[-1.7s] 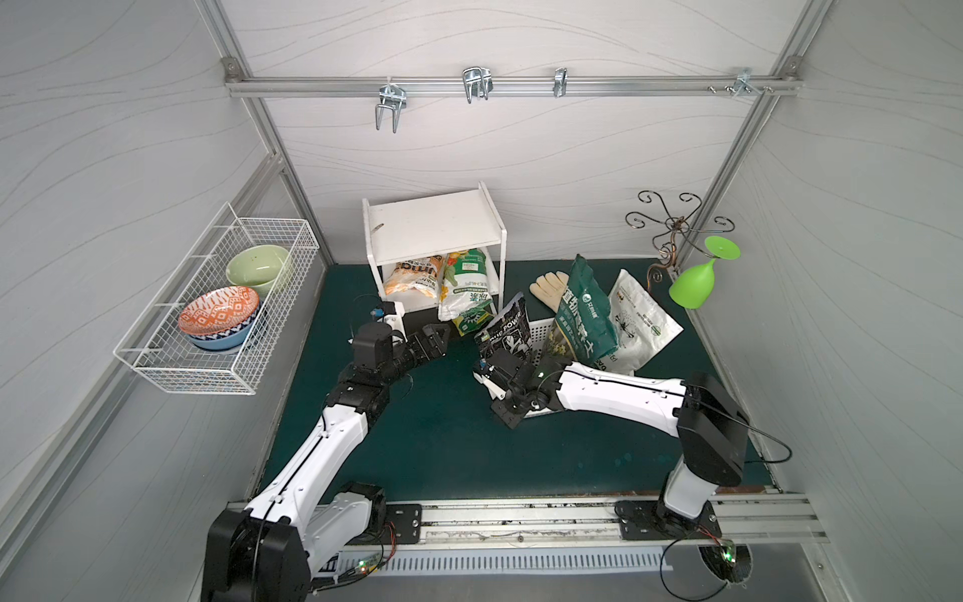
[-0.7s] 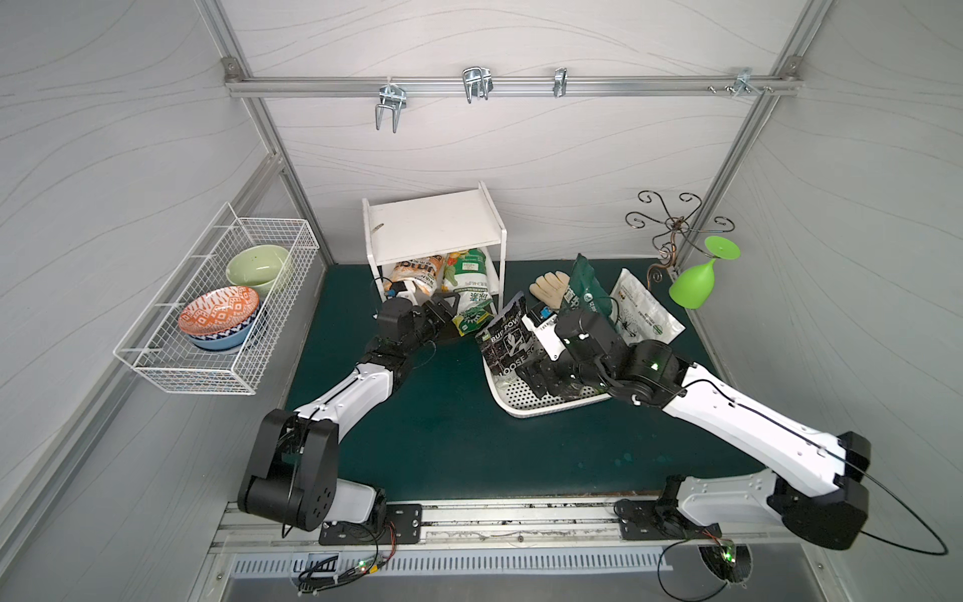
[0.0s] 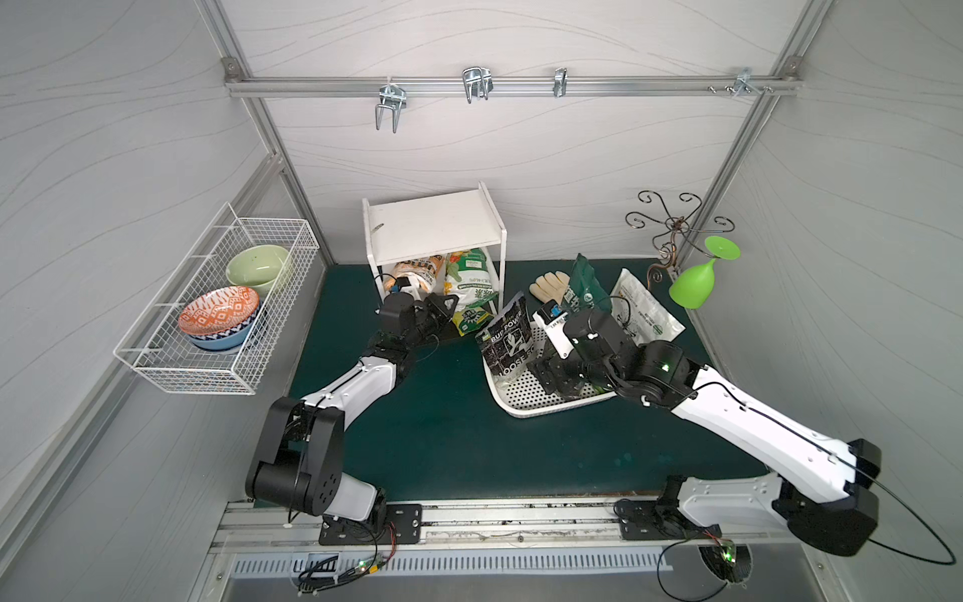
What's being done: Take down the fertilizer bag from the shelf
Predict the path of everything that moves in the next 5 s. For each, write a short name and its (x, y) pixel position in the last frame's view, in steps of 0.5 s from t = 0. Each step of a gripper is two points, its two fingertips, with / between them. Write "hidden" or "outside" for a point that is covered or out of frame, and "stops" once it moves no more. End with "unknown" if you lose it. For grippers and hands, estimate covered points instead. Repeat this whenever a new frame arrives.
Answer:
green and white fertilizer bag: (468, 281) (472, 281) (476, 281) (478, 294) (481, 306) (509, 316) (526, 324) (537, 329) (536, 354) (531, 381) (527, 381)
robot's left gripper: (457, 298)/(458, 297) (467, 282)/(468, 281) (470, 291)/(471, 290) (466, 302)/(467, 302) (471, 279)/(472, 279) (496, 290)/(496, 289) (517, 298)/(518, 298) (524, 295)/(525, 295) (534, 329)/(535, 328) (531, 354)/(531, 353) (498, 359)/(518, 343)
robot's right gripper: (530, 365)/(559, 343) (532, 365)/(561, 342) (533, 366)/(562, 343) (534, 366)/(563, 344) (534, 367)/(562, 344) (551, 356)/(585, 335) (561, 353)/(598, 335) (560, 353)/(598, 336) (560, 354)/(598, 337) (555, 359)/(591, 340) (533, 383)/(561, 357)

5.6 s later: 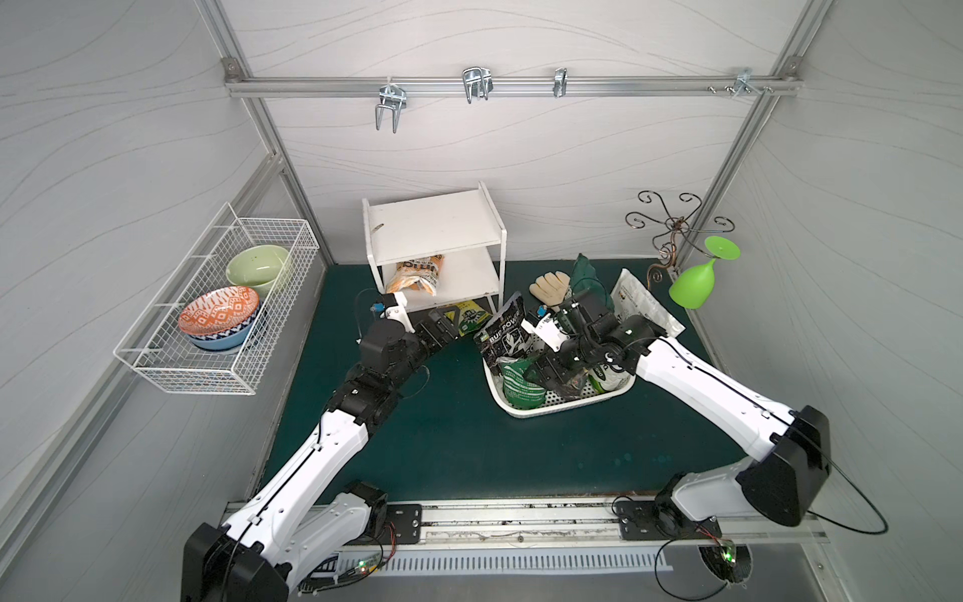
robot's left gripper: (434, 324)/(458, 309) (423, 330)/(449, 314) (424, 329)/(449, 314) (425, 338)/(448, 321) (412, 336)/(437, 319) (391, 327)/(408, 302) (411, 312)/(415, 286) (421, 293)/(424, 268) (422, 282)/(423, 267) (424, 275)/(424, 275) (429, 292)/(430, 291)
robot's right gripper: (524, 377)/(543, 357) (526, 368)/(529, 366) (553, 363)/(553, 363) (555, 351)/(555, 351) (534, 344)/(546, 346) (529, 327)/(555, 325) (548, 326)/(575, 323) (551, 329)/(578, 326) stops

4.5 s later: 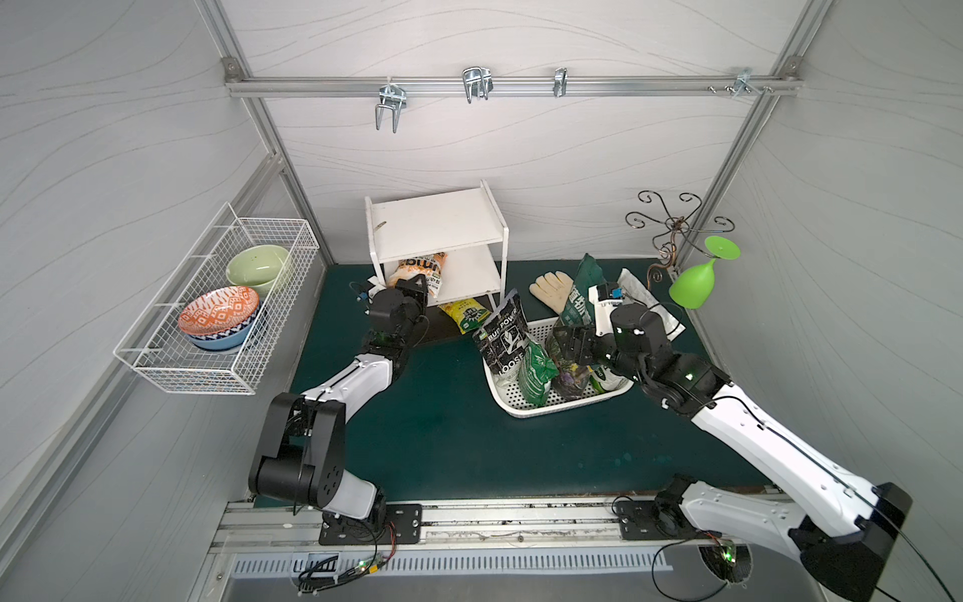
orange and white fertilizer bag: (418, 274) (425, 285) (433, 294) (437, 306) (439, 316) (452, 310) (480, 325) (498, 369) (508, 377) stops
robot's left gripper: (424, 275)/(424, 275) (429, 292)/(430, 291) (434, 302)/(434, 302) (438, 316)/(438, 315) (439, 307)/(440, 307) (456, 296)/(456, 296) (485, 310)/(485, 310) (507, 354)/(507, 354) (517, 361)/(517, 361) (526, 373)/(526, 373) (522, 362)/(537, 362)
robot's right gripper: (556, 329)/(584, 328) (557, 330)/(584, 329) (557, 332)/(585, 330) (558, 333)/(585, 331) (548, 343)/(574, 337) (533, 364)/(559, 353) (538, 376)/(559, 368) (548, 369)/(555, 366) (554, 368)/(560, 364) (558, 369)/(564, 365) (554, 365)/(579, 351)

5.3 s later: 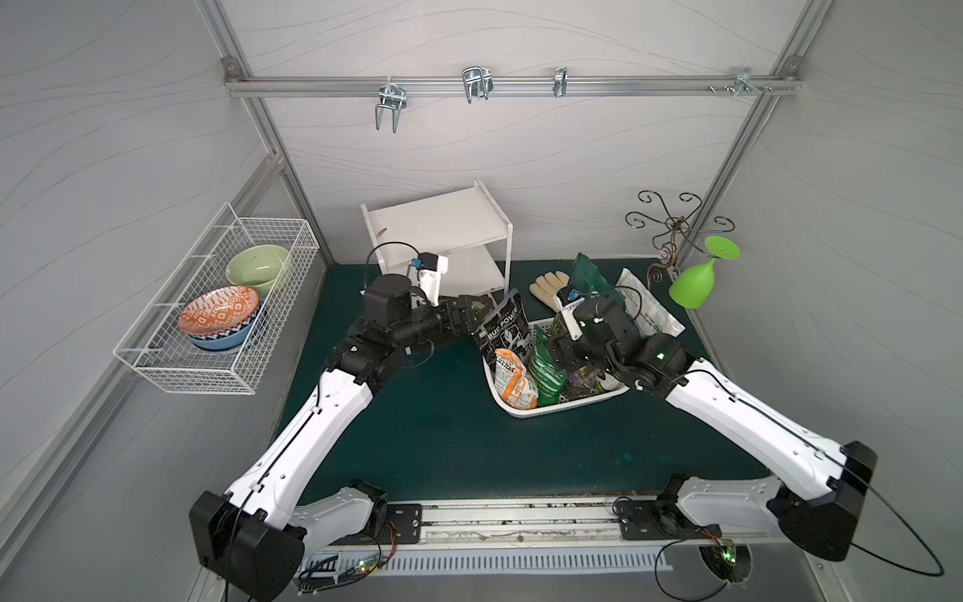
robot's left gripper: (465, 300)/(492, 302) (395, 326)/(431, 321) (378, 313)/(412, 304) (367, 285)/(381, 280) (357, 297)/(382, 285) (379, 352)/(400, 335) (422, 373)/(432, 352) (443, 339)/(448, 321) (450, 338)/(454, 322) (456, 332)/(459, 317) (458, 327)/(460, 319)

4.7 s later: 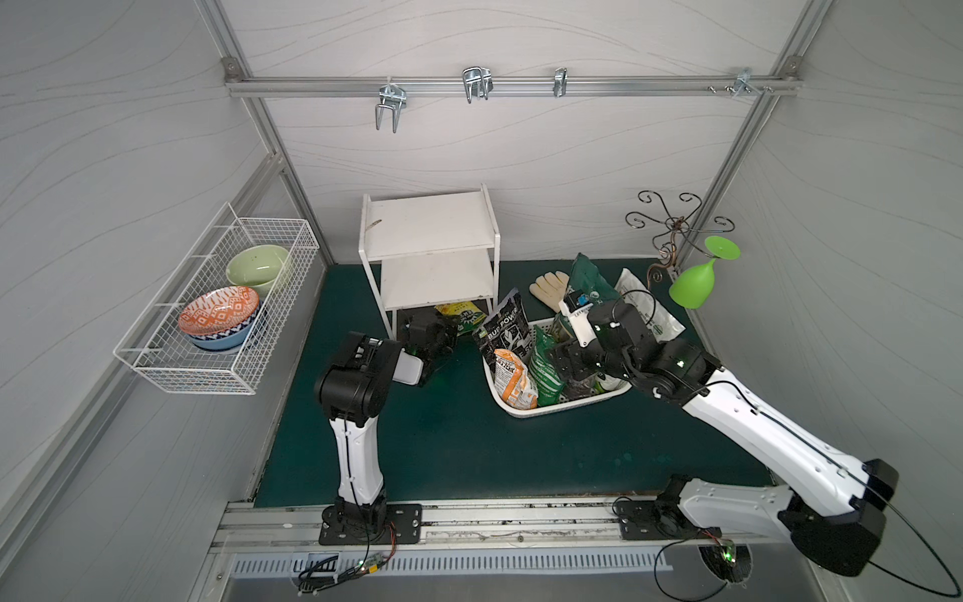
small yellow and green fertilizer bag: (460, 316) (459, 317) (456, 322) (451, 335) (454, 329) (465, 303) (485, 302) (504, 316) (519, 339) (535, 362) (541, 374)
robot's left gripper: (458, 328)/(460, 317) (459, 321)/(460, 319) (454, 329)/(454, 328) (447, 337)/(447, 336) (449, 327)/(449, 326) (458, 293)/(459, 293) (485, 294)/(486, 294) (499, 295)/(500, 295) (492, 302)/(504, 284) (454, 308)/(484, 313) (452, 319)/(483, 320)
robot's right gripper: (547, 352)/(579, 335) (548, 351)/(579, 335) (548, 352)/(579, 335) (533, 359)/(562, 335) (514, 374)/(538, 342) (502, 360)/(524, 324) (498, 342)/(518, 307) (514, 313)/(516, 309) (524, 324)/(524, 324) (553, 351)/(553, 351) (555, 366)/(555, 366)

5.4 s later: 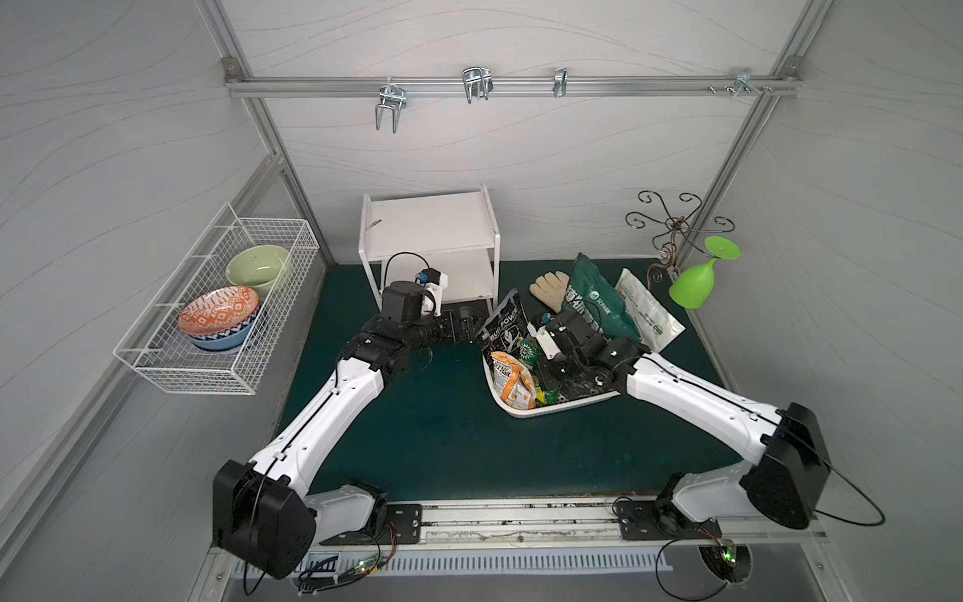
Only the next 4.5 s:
robot's left gripper: (453, 317)/(484, 318) (451, 318)/(483, 319) (449, 317)/(481, 319) (447, 313)/(479, 314) (446, 312)/(477, 312) (440, 314)/(472, 313) (429, 316)/(461, 313) (422, 314)/(453, 310) (402, 341)/(438, 340) (382, 358)/(419, 354)
robot's right gripper: (536, 369)/(536, 369) (528, 371)/(528, 371) (520, 369)/(531, 364) (546, 384)/(555, 380) (536, 395)/(542, 393) (532, 391)/(534, 391) (529, 375)/(541, 369) (605, 325)/(626, 320) (703, 336)/(732, 355) (657, 347)/(684, 359)

